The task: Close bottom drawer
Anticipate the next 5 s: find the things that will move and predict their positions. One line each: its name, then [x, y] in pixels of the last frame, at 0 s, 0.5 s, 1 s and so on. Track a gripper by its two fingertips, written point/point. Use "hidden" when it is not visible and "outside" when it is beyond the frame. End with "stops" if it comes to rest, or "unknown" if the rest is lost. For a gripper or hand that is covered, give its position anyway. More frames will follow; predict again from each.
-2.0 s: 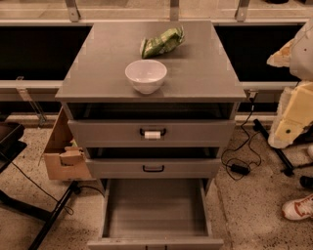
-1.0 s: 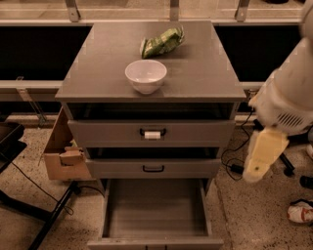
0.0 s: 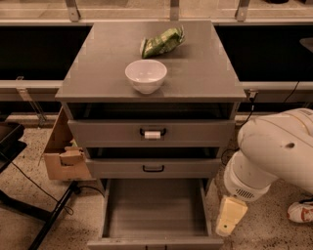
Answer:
robot gripper with yellow fingers: [222, 233]/[231, 173] [220, 238]/[228, 180] [217, 248]/[223, 198] outside outside outside outside outside outside outside outside

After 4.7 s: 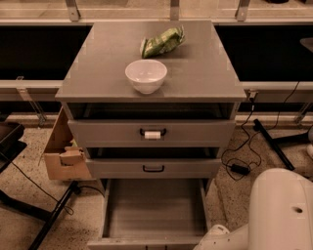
grey drawer with black handle: [155, 216] [155, 216] [155, 215] [155, 214] [155, 212] [155, 209] [155, 208] [155, 207] [155, 203] [155, 199] [155, 195]
robot gripper with yellow fingers: outside outside outside outside outside [173, 248]/[176, 245] [172, 245]/[175, 241] [171, 240]/[174, 237] [172, 234]/[174, 231] [172, 226]/[174, 223] [173, 218]/[175, 214]

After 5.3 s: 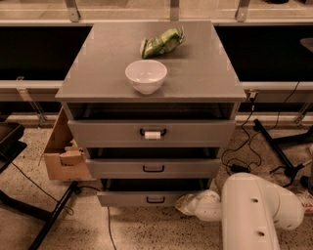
robot gripper with yellow fingers: [176, 206]/[177, 203] [180, 197]/[182, 194] [180, 197]/[182, 194] [180, 197]/[182, 194] [180, 199]/[182, 193] [179, 202]/[182, 191] [179, 203]/[182, 191] [181, 198]/[183, 195] [181, 202]/[183, 198] [184, 205]/[186, 201] [193, 211]/[194, 207]

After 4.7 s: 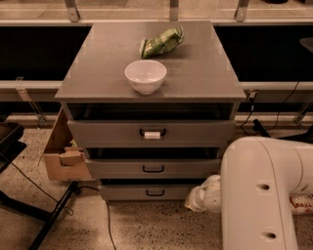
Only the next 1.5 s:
robot gripper with yellow fingers: [185, 206]/[187, 202] [196, 213]/[198, 209] [207, 221]/[210, 217] [208, 221]/[210, 218]

